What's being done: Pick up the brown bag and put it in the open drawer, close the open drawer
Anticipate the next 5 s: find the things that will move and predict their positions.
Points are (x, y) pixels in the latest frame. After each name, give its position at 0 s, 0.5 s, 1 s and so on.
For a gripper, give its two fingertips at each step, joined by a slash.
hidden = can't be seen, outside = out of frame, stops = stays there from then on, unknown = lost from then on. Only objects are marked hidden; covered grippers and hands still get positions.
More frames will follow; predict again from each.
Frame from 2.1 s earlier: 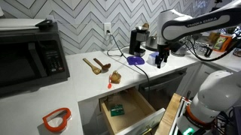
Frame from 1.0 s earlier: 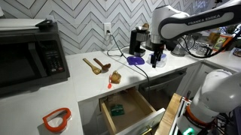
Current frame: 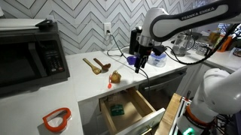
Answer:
brown bag: (115, 77) (115, 77) (115, 77) (115, 77) (115, 77) (116, 77) (117, 76) (119, 76) (126, 81) (135, 89) (133, 100)
small red spoon: (110, 82) (110, 82) (110, 82) (110, 82) (110, 82) (109, 82) (107, 81) stops
gripper: (142, 68)/(137, 73) (129, 69)/(122, 73) (128, 70)/(121, 73) (123, 70)/(117, 74) (120, 72)/(114, 75) (117, 74)/(114, 76) (117, 75)/(117, 75) (118, 74)/(118, 74) (127, 80)/(127, 80) (135, 88)/(135, 88) (134, 90)/(134, 91)

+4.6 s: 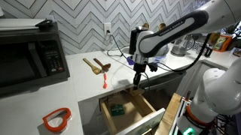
brown bag: (136, 91) (132, 102) (127, 113) (127, 113) (127, 113) (127, 113) (127, 113) (127, 113) (127, 113) (125, 110) (122, 106)
white wooden drawer with gold handle: (131, 114) (131, 114) (131, 114) (131, 114) (131, 114) (131, 114) (131, 114) (131, 114) (131, 114) (129, 114) (126, 113)
gripper: (136, 89)/(136, 89) (133, 90)/(133, 91) (132, 89)/(130, 93) (137, 92)/(136, 98) (137, 92)/(136, 98) (136, 103)/(140, 112) (130, 112)/(136, 124) (124, 116)/(130, 129) (124, 117)/(131, 130) (120, 114)/(126, 128) (120, 107)/(124, 121)

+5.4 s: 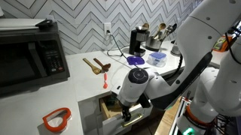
white wooden drawer with gold handle: (124, 112) (123, 111) (123, 111) (122, 111) (123, 111) (124, 112) (125, 113) (124, 112) (121, 108) (119, 103) (117, 101)
gripper: (120, 103)/(124, 117) (123, 100)/(125, 114) (129, 100)/(126, 114) (132, 103)/(125, 114) (136, 107)/(126, 117) (137, 109)/(127, 119) (140, 114)/(128, 122) (139, 114)/(127, 122) (132, 105)/(122, 113) (130, 98)/(121, 105) (130, 97)/(120, 105)

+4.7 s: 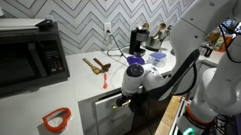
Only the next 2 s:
gripper: (130, 98)/(120, 105) (129, 97)/(120, 104) (128, 93)/(119, 101) (137, 77)/(128, 87) (139, 70)/(130, 81)

